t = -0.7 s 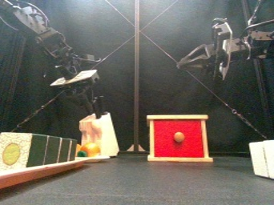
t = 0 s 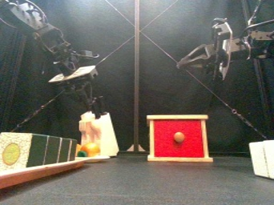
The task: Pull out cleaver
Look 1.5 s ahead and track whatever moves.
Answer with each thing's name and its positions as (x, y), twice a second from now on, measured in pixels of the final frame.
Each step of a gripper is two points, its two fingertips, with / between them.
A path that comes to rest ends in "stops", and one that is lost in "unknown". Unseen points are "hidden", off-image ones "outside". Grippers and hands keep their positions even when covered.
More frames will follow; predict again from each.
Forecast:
white cleaver with black handle: (89, 120) (87, 111) (84, 103) (83, 90)
left gripper: (89, 110)/(92, 109) (86, 101)/(89, 99) (83, 92)/(86, 91) (80, 79)/(83, 77)

